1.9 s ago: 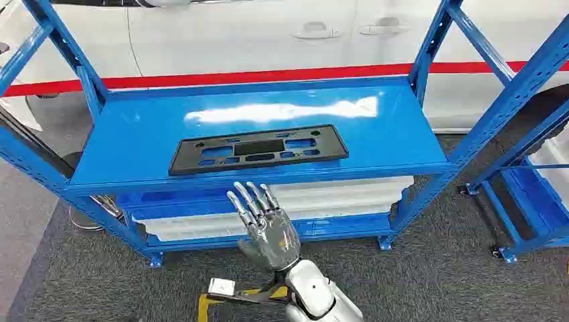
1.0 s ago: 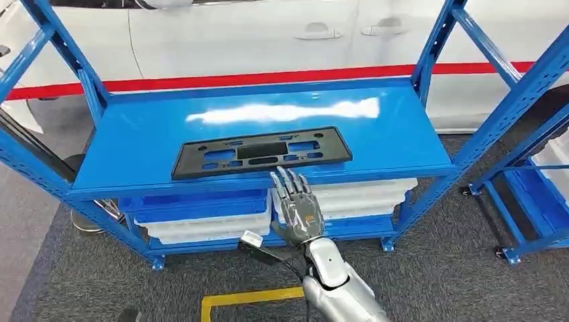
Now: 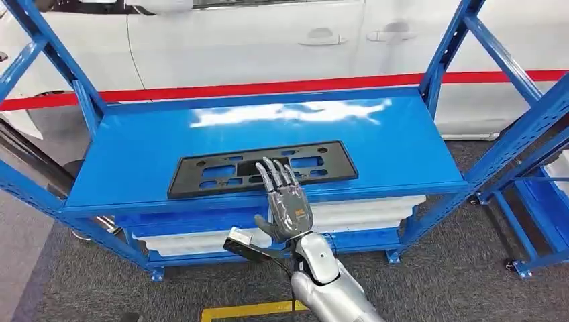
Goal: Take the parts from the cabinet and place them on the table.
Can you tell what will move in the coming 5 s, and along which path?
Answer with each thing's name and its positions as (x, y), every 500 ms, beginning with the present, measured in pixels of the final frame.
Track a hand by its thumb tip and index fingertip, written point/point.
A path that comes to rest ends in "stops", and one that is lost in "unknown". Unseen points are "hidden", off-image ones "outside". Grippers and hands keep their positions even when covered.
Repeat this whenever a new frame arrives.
black license plate holder: (262, 169) (262, 176) (261, 182) (260, 185) (258, 184) (264, 184) (255, 129) (332, 100) (362, 183) (361, 227) (360, 231)
right robot hand: (257, 217)/(258, 164) (260, 217)/(258, 163) (262, 216)/(258, 163) (271, 212)/(266, 164) (284, 204)/(278, 166) (295, 202)/(289, 171) (287, 185)/(292, 161) (299, 186)/(318, 174) (314, 243)/(336, 235) (315, 269)/(341, 267) (316, 270)/(344, 270)

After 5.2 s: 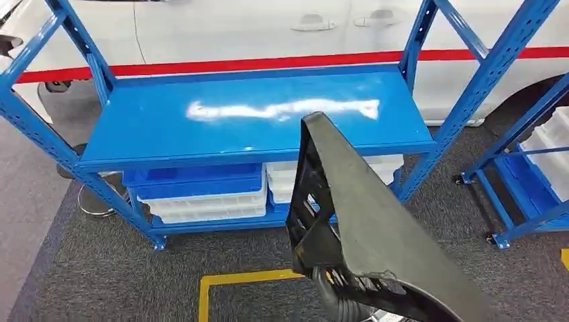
black license plate holder: (360, 229) (356, 240) (325, 258) (338, 271) (410, 262) (405, 262) (397, 260) (394, 257) (379, 267) (354, 271) (314, 271)
right robot hand: (317, 270)/(345, 270) (317, 271)/(349, 276) outside (342, 298)/(366, 270) (357, 297)/(387, 288) (358, 298)/(385, 275) (355, 300)/(383, 278) (353, 302)/(382, 287) outside (366, 305)/(385, 283) (335, 297)/(342, 274)

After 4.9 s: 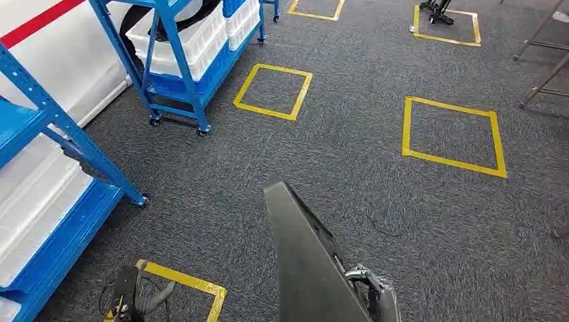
black license plate holder: (318, 271) (298, 271) (310, 265) (317, 257) (321, 254) (328, 251) (331, 249) (327, 249) (322, 247) (316, 240) (306, 227)
right robot hand: (338, 298)/(345, 274) (325, 294)/(333, 272) (336, 295)/(343, 273) (342, 296)/(349, 274) (347, 294)/(354, 272) (352, 292)/(360, 270) (355, 291)/(363, 268) (351, 289)/(360, 266) (348, 288)/(357, 265) (348, 286)/(355, 263) (348, 285)/(353, 262)
left robot hand: (172, 284)/(145, 262) (191, 263)/(164, 238) (187, 312)/(162, 294) (179, 320)/(159, 308) (175, 321)/(160, 308) (172, 321)/(158, 308) (173, 321)/(159, 308) (173, 321)/(159, 309) (174, 321)/(161, 310) (174, 321)/(162, 311) (170, 321)/(158, 313)

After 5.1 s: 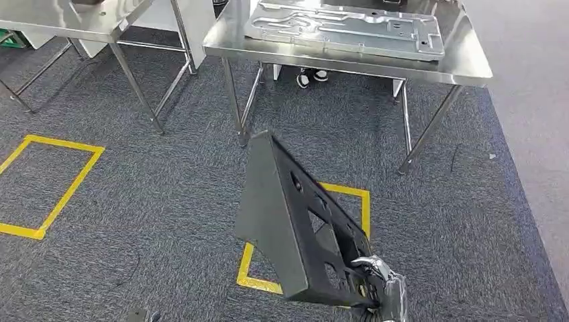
black license plate holder: (304, 224) (311, 206) (321, 192) (328, 184) (331, 186) (320, 192) (317, 199) (317, 197) (314, 202) (316, 200) (313, 209)
right robot hand: (349, 285)/(352, 262) (358, 269)/(361, 242) (369, 252)/(369, 215) (374, 236)/(367, 196) (377, 234)/(368, 196) (366, 238)/(358, 202) (360, 241)/(351, 207) (361, 240)/(351, 205) (357, 244)/(348, 208) (359, 242)/(349, 207) (357, 249)/(347, 214)

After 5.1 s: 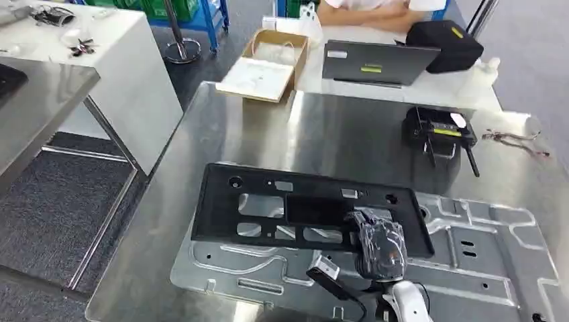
black license plate holder: (313, 211) (316, 210) (315, 211) (314, 211) (308, 210) (301, 209) (296, 211) (292, 215) (292, 204) (294, 173) (307, 141)
right robot hand: (357, 251)/(347, 215) (359, 250)/(349, 214) (359, 251)/(349, 215) (357, 251)/(347, 215) (350, 244)/(346, 199) (341, 236)/(345, 179) (335, 232)/(344, 170) (332, 229)/(343, 169) (335, 212)/(348, 160) (354, 185)/(366, 146) (374, 163)/(385, 132)

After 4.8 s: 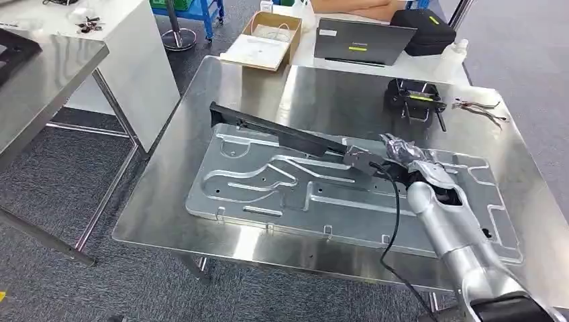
black license plate holder: (305, 142) (310, 138) (304, 141) (291, 146) (283, 149) (281, 149) (282, 134) (282, 119) (283, 104) (276, 83) (280, 64)
right robot hand: (372, 167)/(382, 135) (377, 158)/(389, 127) (360, 165)/(370, 135) (343, 177)/(351, 138) (335, 194)/(346, 140) (329, 213)/(348, 145) (353, 236)/(372, 167) (376, 258)/(397, 189) (400, 280)/(421, 212) (429, 309)/(448, 276) outside

